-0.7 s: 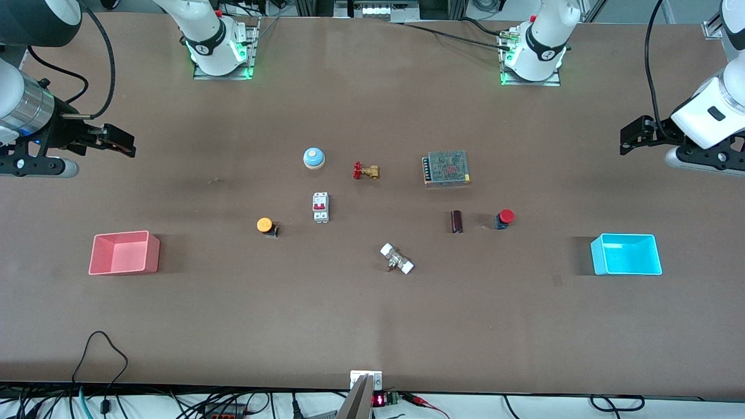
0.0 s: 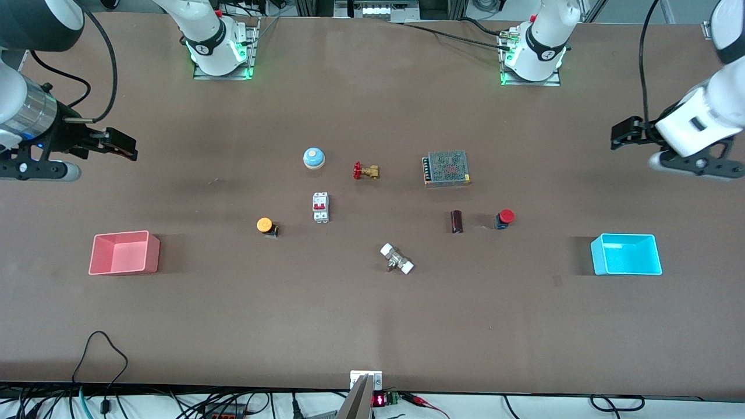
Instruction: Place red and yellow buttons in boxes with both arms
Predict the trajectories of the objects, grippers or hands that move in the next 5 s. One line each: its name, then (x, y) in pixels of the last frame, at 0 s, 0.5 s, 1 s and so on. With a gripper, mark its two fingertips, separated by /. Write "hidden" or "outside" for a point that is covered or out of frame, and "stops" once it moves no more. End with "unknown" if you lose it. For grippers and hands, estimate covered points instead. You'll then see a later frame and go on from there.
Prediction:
yellow button: (268, 227) (268, 227) (268, 227) (268, 227) (268, 227) (268, 227) (268, 227) (264, 228) (237, 233) (183, 241) (129, 249)
red button: (504, 219) (504, 219) (504, 219) hidden hidden hidden hidden hidden hidden hidden (620, 253)
robot's left gripper: (614, 146)/(658, 153) (571, 169)/(610, 176) (507, 212)/(542, 213) (489, 224)/(520, 224) (490, 223)/(515, 222) (505, 225)/(518, 225) (592, 240)/(606, 240) (629, 254)/(642, 255) (620, 253)/(633, 254) (614, 253)/(635, 254) (624, 244)/(660, 247)
robot's right gripper: (89, 155)/(134, 157) (157, 195)/(197, 193) (222, 213)/(256, 215) (244, 222)/(276, 222) (248, 225)/(279, 226) (253, 226)/(281, 227) (260, 227)/(276, 228) (261, 228)/(274, 229) (222, 229)/(237, 228) (124, 232)/(141, 229) (119, 249)/(134, 246)

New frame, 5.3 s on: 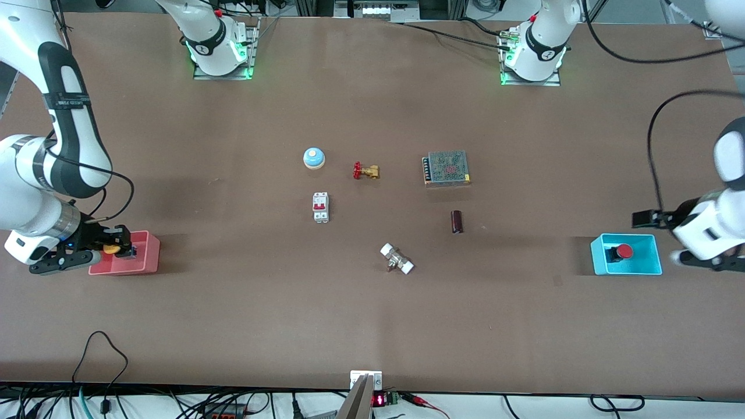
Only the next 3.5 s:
robot's left gripper: (635, 224)/(677, 228) (667, 212)/(721, 218) (648, 197)/(701, 202) (638, 170)/(686, 174) (633, 166)/(681, 171) stops
robot's right gripper: (114, 250)/(129, 247) (110, 251)/(125, 249) (116, 251)/(131, 248) (116, 252)/(135, 248) (104, 253)/(136, 246) (102, 219)/(139, 211) (119, 179)/(163, 170) (107, 165)/(153, 156)

